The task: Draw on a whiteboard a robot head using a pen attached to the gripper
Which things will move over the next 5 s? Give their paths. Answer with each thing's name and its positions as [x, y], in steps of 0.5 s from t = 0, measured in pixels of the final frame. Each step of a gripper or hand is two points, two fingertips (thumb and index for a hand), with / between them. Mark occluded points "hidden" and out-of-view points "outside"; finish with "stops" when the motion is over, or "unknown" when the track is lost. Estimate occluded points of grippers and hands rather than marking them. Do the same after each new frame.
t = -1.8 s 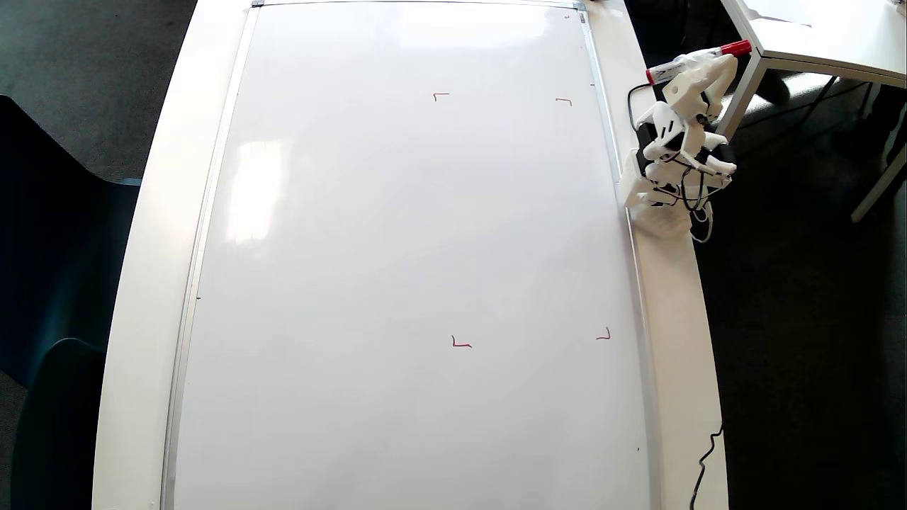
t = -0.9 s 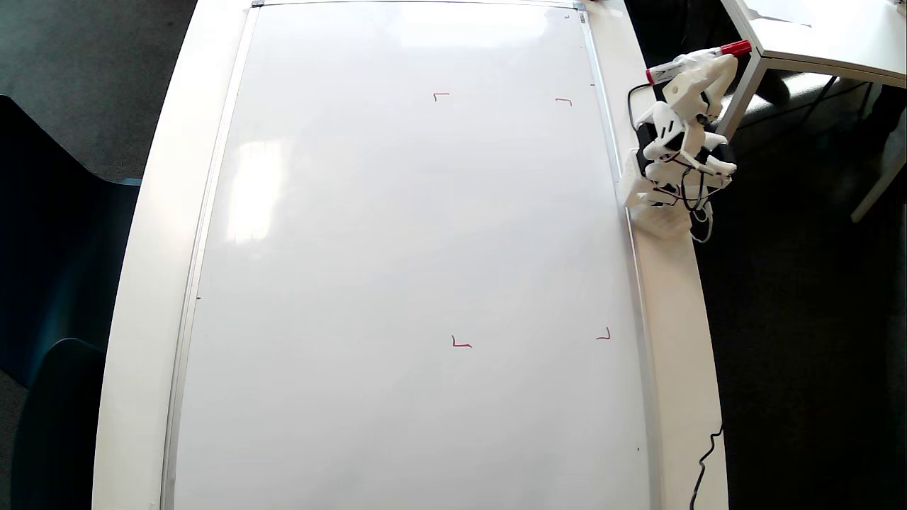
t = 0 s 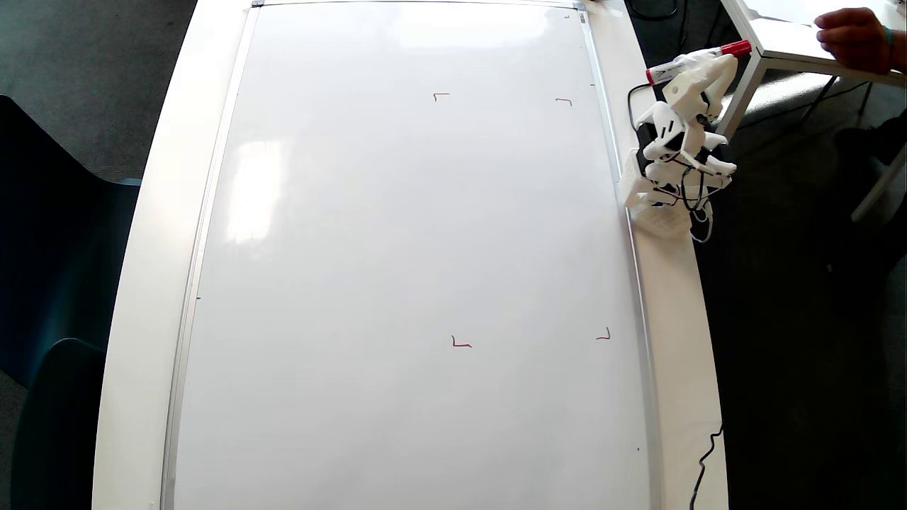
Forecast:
white marker with red end: [693, 64] [693, 64] [693, 64] [693, 64] [693, 64] [693, 64] [694, 56] [709, 28] hidden hidden hidden
red marker cap: [735, 48] [738, 50] [886, 30] [901, 37] hidden hidden hidden hidden hidden hidden hidden
human hand: [819, 37]/[815, 21] [750, 58]/[743, 41] [882, 40]/[876, 28] outside outside outside outside outside outside outside outside
gripper: [736, 55]/[736, 55] [736, 55]/[736, 55] [736, 55]/[736, 55] [736, 55]/[736, 55] [736, 55]/[736, 55] [736, 55]/[736, 55] [733, 49]/[733, 49] [747, 8]/[747, 8] outside outside outside

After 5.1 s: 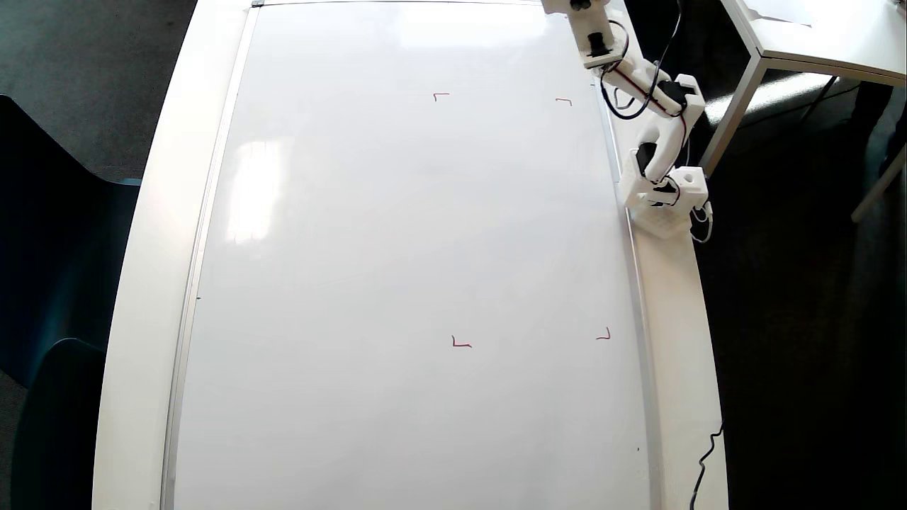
white marker with red end: hidden [462, 60] [533, 137] [524, 167] [514, 197] [509, 228] [509, 242] [514, 242] [541, 237] [565, 232] [574, 220]
gripper: outside [423, 72]/[423, 72] [505, 162]/[505, 162] [498, 195]/[498, 195] [485, 235]/[485, 235] [479, 265]/[479, 265] [479, 279]/[479, 279] [490, 278]/[490, 278] [535, 271]/[535, 271] [561, 264]/[561, 264] [560, 247]/[560, 247]

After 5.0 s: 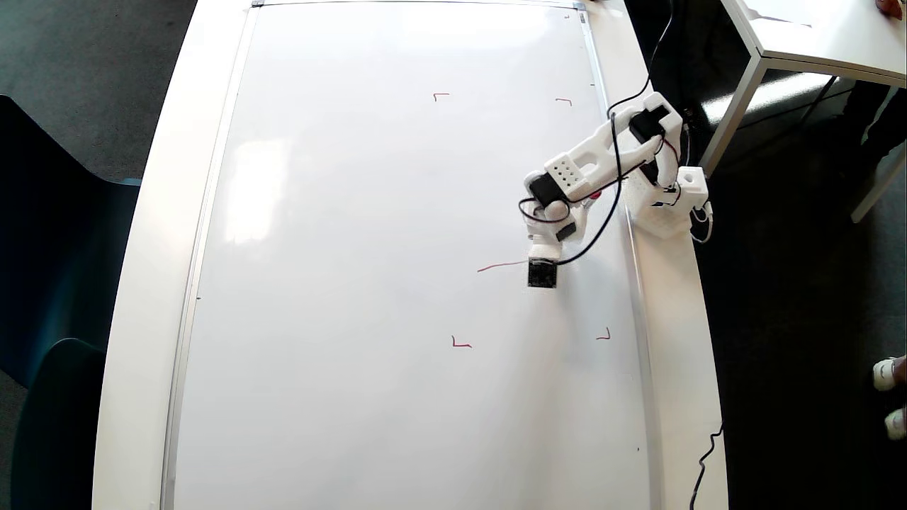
white marker with red end: [574, 220] [563, 160] [565, 127] [561, 116] [530, 120] [499, 123] [486, 137] [483, 188] [491, 221] [498, 242] [502, 244]
human hand: [893, 14]/[879, 9] outside outside outside outside outside outside [873, 9]/[862, 4] [878, 18]/[865, 7] [883, 25]/[868, 9] [885, 26]/[871, 10]
gripper: [560, 247]/[560, 247] [544, 192]/[544, 192] [540, 157]/[540, 157] [534, 143]/[534, 143] [496, 145]/[496, 145] [467, 148]/[467, 148] [456, 164]/[456, 164] [457, 222]/[457, 222] [469, 267]/[469, 267] [472, 277]/[472, 277] [482, 278]/[482, 278]

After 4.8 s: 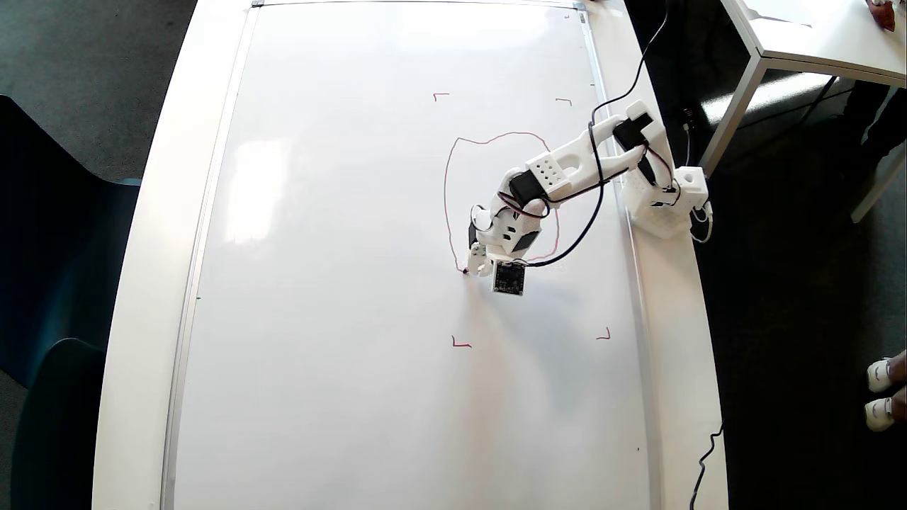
white marker with red end: [500, 244] [503, 244] [508, 237] [513, 227] [515, 216] [514, 212] [514, 218] [516, 222] [531, 219] [538, 211] [536, 202]
gripper: [478, 279]/[478, 279] [483, 278]/[483, 278] [486, 277]/[486, 277] [483, 258]/[483, 258] [477, 248]/[477, 248] [486, 243]/[486, 243] [480, 248]/[480, 248] [483, 254]/[483, 254] [504, 250]/[504, 250] [513, 243]/[513, 243] [508, 230]/[508, 230]

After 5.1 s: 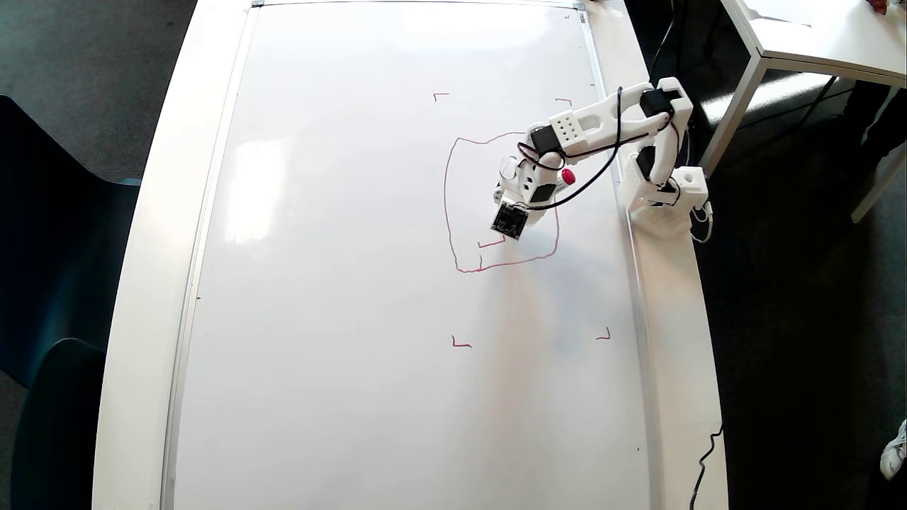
white marker with red end: [536, 200] [531, 200] [526, 206] [522, 213] [520, 207] [519, 183] [519, 158] [520, 152] [517, 152] [511, 158] [509, 168]
gripper: [507, 228]/[507, 228] [502, 229]/[502, 229] [487, 230]/[487, 230] [489, 244]/[489, 244] [480, 237]/[480, 237] [476, 206]/[476, 206] [474, 170]/[474, 170] [485, 175]/[485, 175] [475, 169]/[475, 169] [473, 172]/[473, 172] [473, 195]/[473, 195]

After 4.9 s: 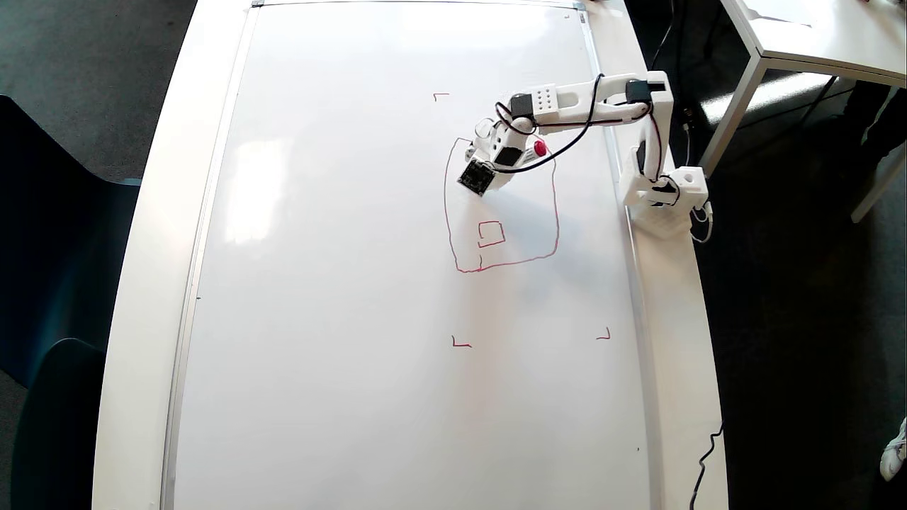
white marker with red end: [507, 167] [515, 172] [523, 168] [526, 156] [523, 154] [528, 157] [545, 163] [551, 183] [547, 188] stops
gripper: [472, 191]/[472, 191] [481, 202]/[481, 202] [502, 200]/[502, 200] [495, 177]/[495, 177] [483, 174]/[483, 174] [488, 177]/[488, 177] [514, 192]/[514, 192] [519, 212]/[519, 212] [512, 217]/[512, 217] stops

